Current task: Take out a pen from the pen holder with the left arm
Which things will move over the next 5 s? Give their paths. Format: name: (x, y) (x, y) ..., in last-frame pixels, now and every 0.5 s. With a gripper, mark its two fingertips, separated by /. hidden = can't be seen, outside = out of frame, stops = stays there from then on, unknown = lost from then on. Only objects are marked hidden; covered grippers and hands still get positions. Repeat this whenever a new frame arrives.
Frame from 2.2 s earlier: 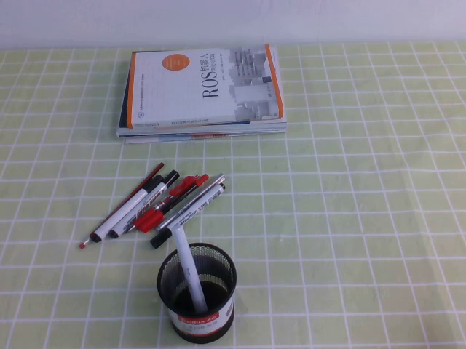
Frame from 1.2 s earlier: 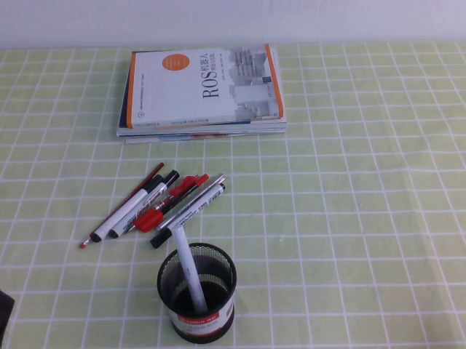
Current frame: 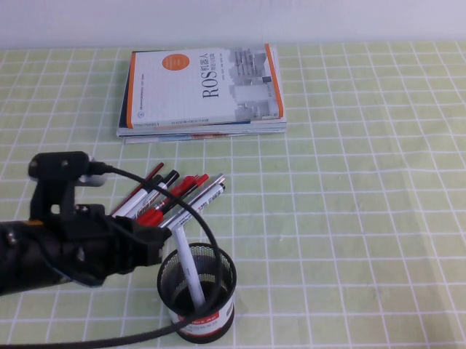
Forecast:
white pen: (190, 273) (190, 273) (190, 273) (190, 273) (187, 276) (187, 258) (165, 225) (137, 190) (107, 171) (97, 179) (99, 190)
robot's left gripper: (155, 236)/(155, 236) (176, 231)/(186, 234) (163, 221)/(197, 220) (179, 224)/(206, 224) (189, 225)/(196, 226) (190, 199)/(195, 200) (228, 137)/(233, 139) (182, 120)/(187, 123) (133, 119)/(137, 121) (134, 152)/(138, 154) (141, 163)/(144, 165)

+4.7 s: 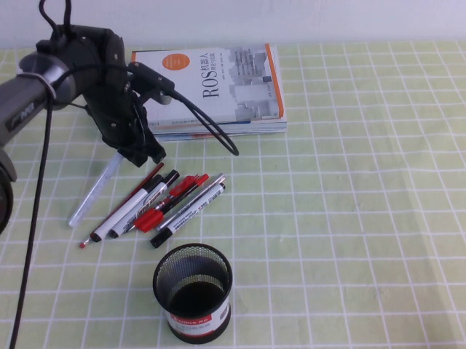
white pen: (98, 186) (105, 193) (113, 196) stops
robot's left gripper: (137, 158)/(140, 160) (150, 165)/(153, 167) (143, 150)/(157, 159) (172, 118)/(173, 118) (120, 191)/(121, 191) (80, 235)/(80, 235) (69, 249)/(69, 249) outside outside outside outside

